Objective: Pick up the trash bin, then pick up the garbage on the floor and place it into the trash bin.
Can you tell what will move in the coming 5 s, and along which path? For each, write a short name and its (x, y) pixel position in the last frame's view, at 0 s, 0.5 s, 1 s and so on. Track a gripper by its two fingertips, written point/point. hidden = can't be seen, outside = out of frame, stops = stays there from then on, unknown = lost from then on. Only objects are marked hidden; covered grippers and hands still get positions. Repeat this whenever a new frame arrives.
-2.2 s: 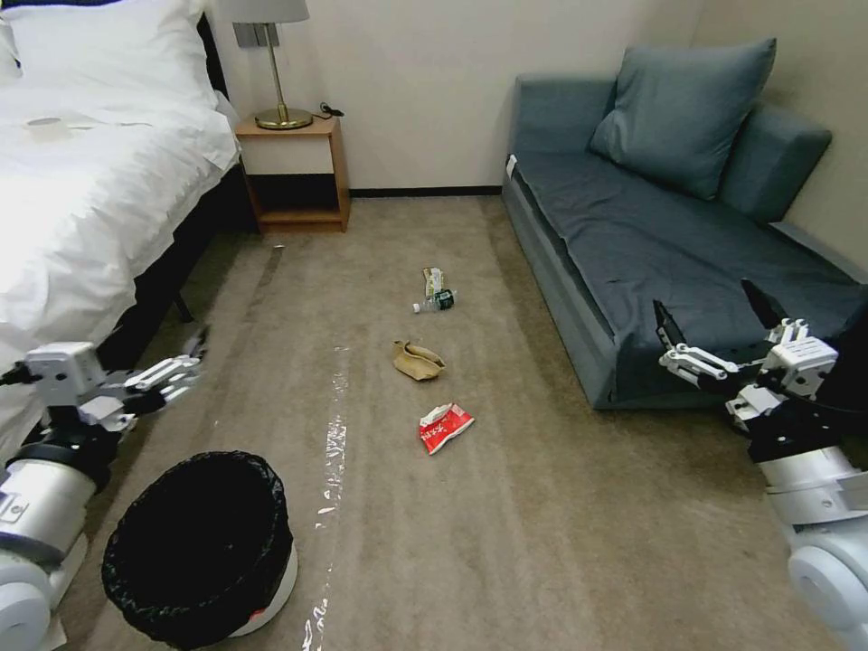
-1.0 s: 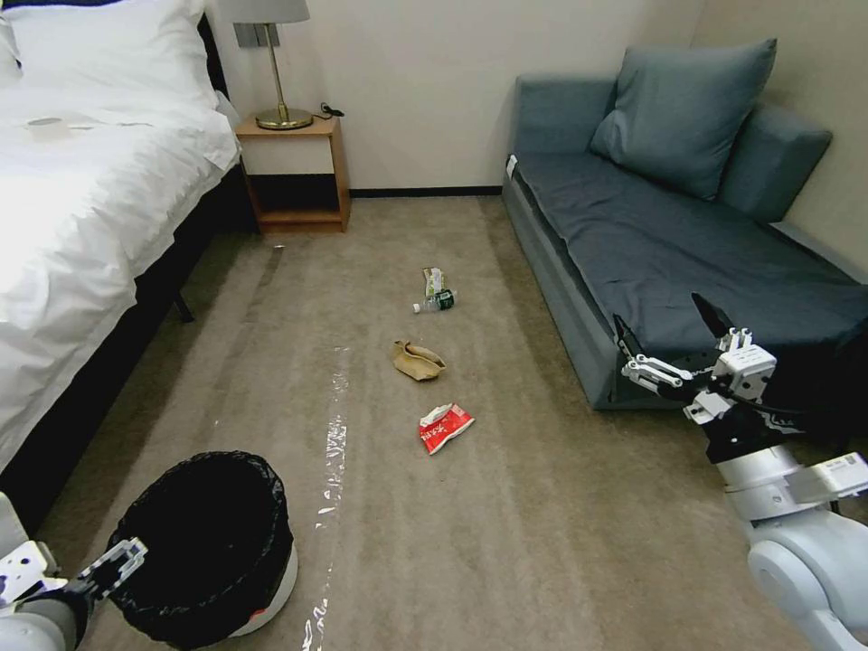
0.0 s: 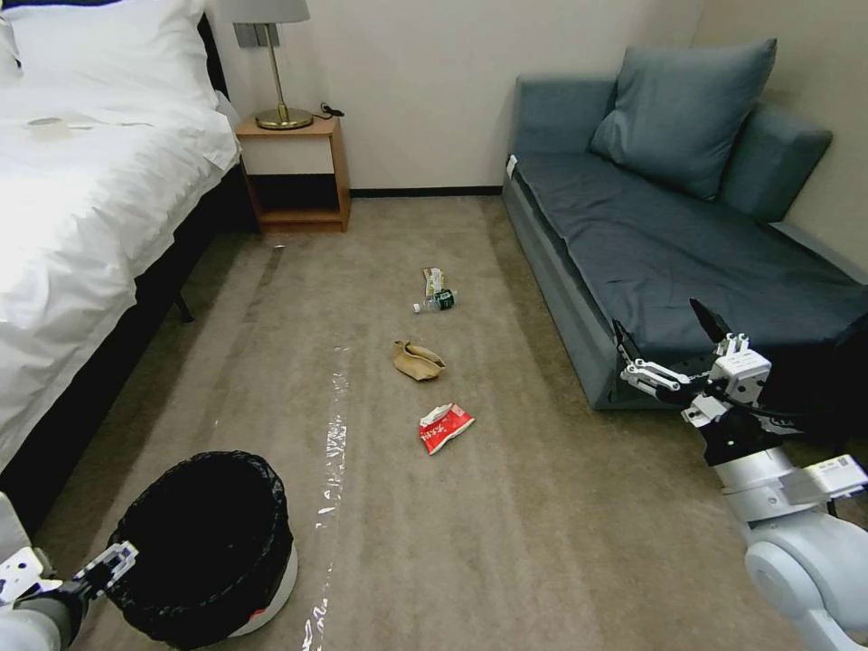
trash bin with black liner: (199, 549) (199, 549) (199, 549) (199, 549) (202, 551) (220, 543) (195, 476) (163, 438) (167, 439) (173, 437) (176, 432)
robot's left gripper: (56, 616)/(132, 551) (74, 618)/(144, 556) (93, 610)/(157, 552) (118, 601)/(178, 548) (137, 595)/(173, 562) (166, 572)/(169, 570) (142, 513)/(143, 512) (87, 463)/(88, 462) (107, 470)/(108, 470) (115, 466)/(116, 465) (118, 464)/(119, 463)
robot's right gripper: (694, 303)/(618, 324) (700, 304)/(623, 324) (695, 305)/(618, 326) (703, 305)/(625, 325) (710, 303)/(631, 323) (722, 299)/(641, 319) (739, 279)/(656, 295) (760, 266)/(677, 266) (744, 281)/(664, 282) (725, 284)/(647, 289) (719, 283)/(643, 288)

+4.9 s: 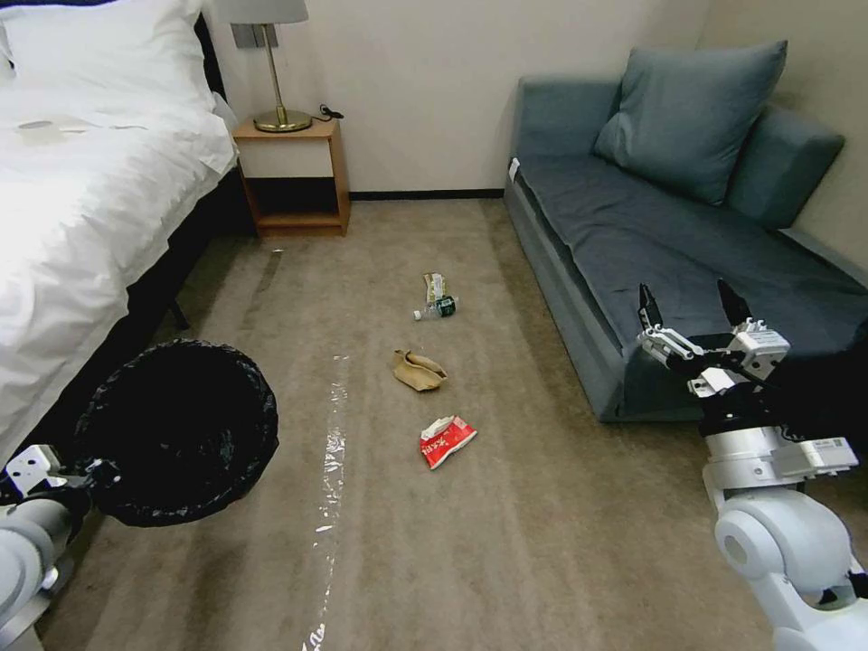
trash bin with black liner: (176, 433) (175, 430) (176, 428) (179, 427) (181, 427) (183, 425) (186, 422) (206, 417) (230, 422) (237, 427) (246, 428)
red and white packet: (446, 441) (446, 454) (447, 474) (447, 497) (450, 526) (452, 554) (453, 575) stops
brown paper bag: (418, 370) (417, 381) (417, 395) (418, 412) (418, 432) (419, 452) (420, 467) stops
robot's left gripper: (118, 464)/(119, 463) (117, 462)/(118, 461) (118, 459)/(119, 459) (120, 458)/(121, 457) (123, 456)/(124, 455) (125, 458)/(126, 457) (123, 454)/(123, 453) (163, 443)/(164, 442) (169, 444)/(170, 443) (178, 451)/(179, 451) (189, 449)/(190, 448)
robot's right gripper: (721, 284)/(644, 289) (717, 284)/(641, 290) (713, 287)/(638, 293) (713, 286)/(638, 293) (704, 287)/(629, 296) (695, 290)/(621, 300) (660, 295)/(589, 316) (557, 418)/(545, 481) (464, 465)/(485, 524) (441, 503)/(472, 554) (446, 520)/(476, 568)

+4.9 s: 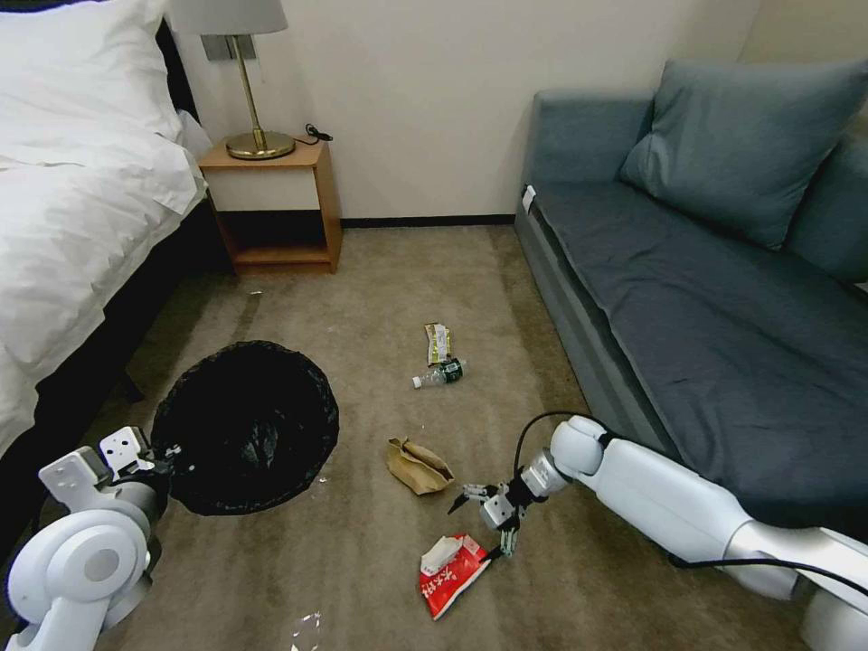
trash bin with black liner: (244, 427) (252, 433) (259, 431) (264, 431) (266, 430) (268, 430) (269, 428) (280, 426) (289, 425) stops
red and white packet: (453, 575) (453, 575) (453, 575) (453, 572) (455, 565) (462, 533) (495, 403) (405, 319) (296, 328) (274, 369) (292, 410)
robot's left gripper: (185, 449)/(186, 448) (190, 453)/(191, 452) (200, 450)/(201, 450) (203, 450)/(204, 449) (204, 449)/(205, 449) (204, 449)/(204, 448) (205, 447)/(206, 447) (220, 442)/(221, 441) (230, 439)/(230, 439) stops
robot's right gripper: (451, 517)/(481, 565) (428, 524)/(458, 571) (435, 528)/(464, 573) (439, 533)/(463, 571) (453, 551)/(461, 564) (467, 540)/(467, 540) (518, 407)/(518, 408) (456, 265)/(456, 265) (321, 336)/(321, 336) (286, 370)/(286, 370) (286, 394)/(285, 395)

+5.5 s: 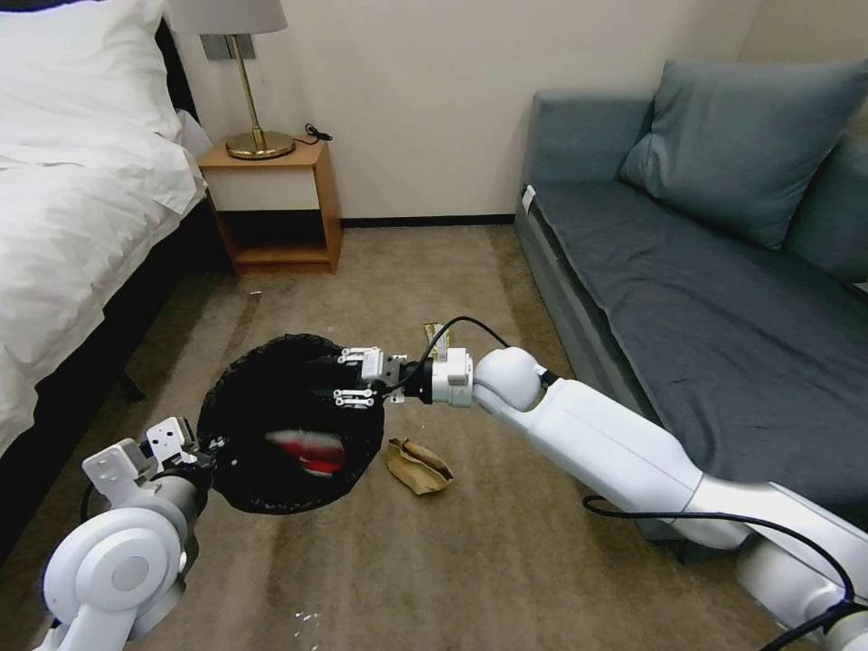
trash bin with black liner: (290, 423) (263, 415) (244, 410) (228, 401) (233, 397) (238, 400) (242, 402) (245, 404) stops
red and white packet: (309, 450) (283, 446) (269, 438) (254, 430) (262, 426) (265, 428) (268, 430) stops
brown paper bag: (419, 467) (419, 467) (419, 467) (419, 467) (419, 467) (419, 467) (419, 468) (420, 467) (422, 457) (430, 389) (458, 225)
robot's left gripper: (229, 439)/(229, 438) (195, 435)/(195, 435) (180, 430)/(180, 429) (161, 423)/(162, 423) (167, 420)/(168, 419) (175, 421)/(176, 420) stops
robot's right gripper: (309, 364)/(304, 391) (410, 191)/(372, 237) (445, 300)/(419, 334) (425, 405)/(406, 442) (426, 433)/(407, 471) (436, 438)/(417, 475) (438, 446)/(419, 482) (436, 457)/(425, 478) (435, 463)/(434, 464) (447, 399)/(447, 399) (539, 196)/(539, 196)

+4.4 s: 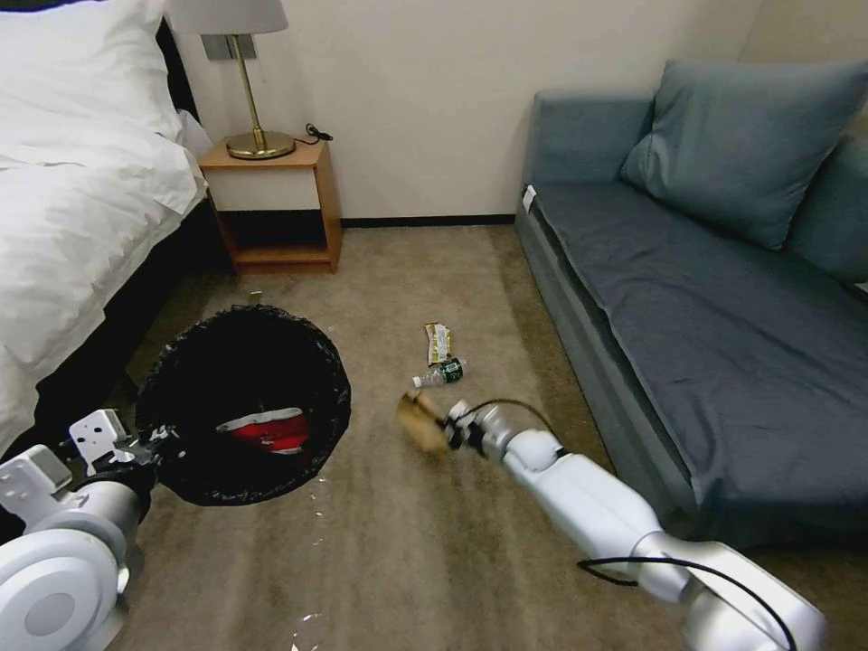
trash bin with black liner: (244, 406) (248, 406) (253, 407) (256, 408) (259, 409) (261, 409) (257, 411) (243, 426) (241, 430) (238, 426) (235, 422)
brown paper bag: (425, 422) (452, 258) (401, 221) (298, 328) (293, 369) (288, 410) (279, 437) (269, 456) (272, 462) (270, 457) (269, 453)
robot's left gripper: (175, 424)/(176, 423) (177, 424)/(178, 423) (187, 421)/(188, 420) (190, 425)/(191, 425) (193, 428)/(194, 428) (198, 425)/(199, 425) (188, 426)/(189, 426) (179, 451)/(180, 450) (180, 453)/(181, 453) (173, 455)/(174, 454) (172, 448)/(172, 447)
robot's right gripper: (437, 424)/(437, 424) (537, 238)/(537, 238) (396, 234)/(396, 234) (310, 345)/(310, 346) (271, 379)/(271, 380) (279, 368)/(275, 381) (314, 253)/(284, 306) (513, 203)/(450, 212) (576, 281)/(517, 284) (569, 306)/(511, 308) (562, 308)/(505, 313)

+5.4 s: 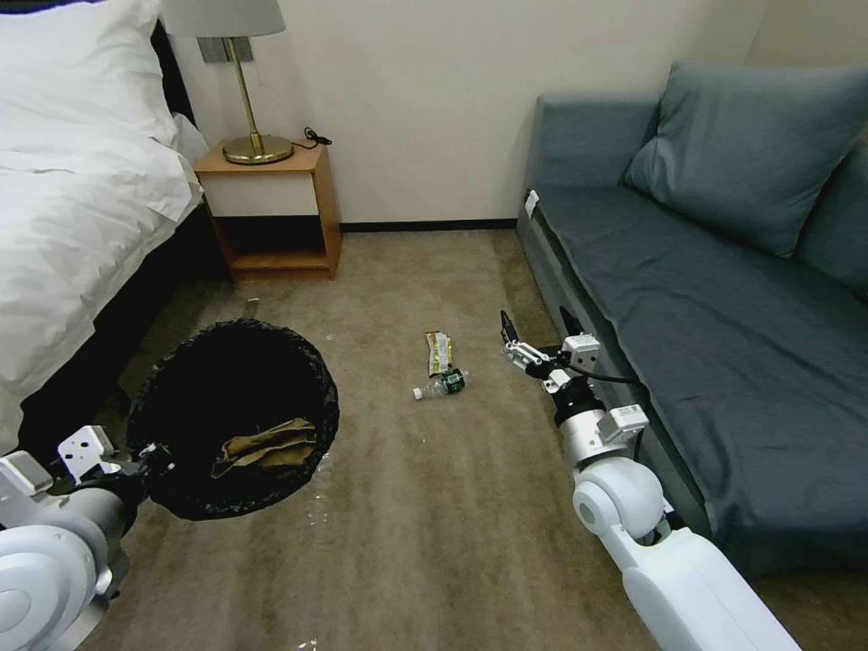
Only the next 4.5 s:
trash bin with black liner: (233, 419) (229, 416) (224, 414) (220, 411) (216, 407) (210, 406) (209, 406) stops
brown paper bag: (267, 449) (263, 446) (258, 444) (254, 441) (251, 437) (245, 435) (244, 434) (246, 432) stops
robot's left gripper: (169, 447)/(170, 446) (168, 444)/(168, 443) (163, 442)/(164, 442) (158, 438)/(159, 437) (156, 434)/(157, 434) (151, 433)/(151, 432) (149, 433)/(150, 433) (150, 430)/(151, 429) stops
robot's right gripper: (561, 309)/(504, 315) (554, 312)/(497, 319) (547, 313)/(491, 321) (542, 316)/(487, 324) (541, 319)/(487, 329) (536, 322)/(482, 335) (522, 327)/(468, 342) (512, 336)/(460, 352) (506, 339)/(456, 357) (497, 338)/(446, 357)

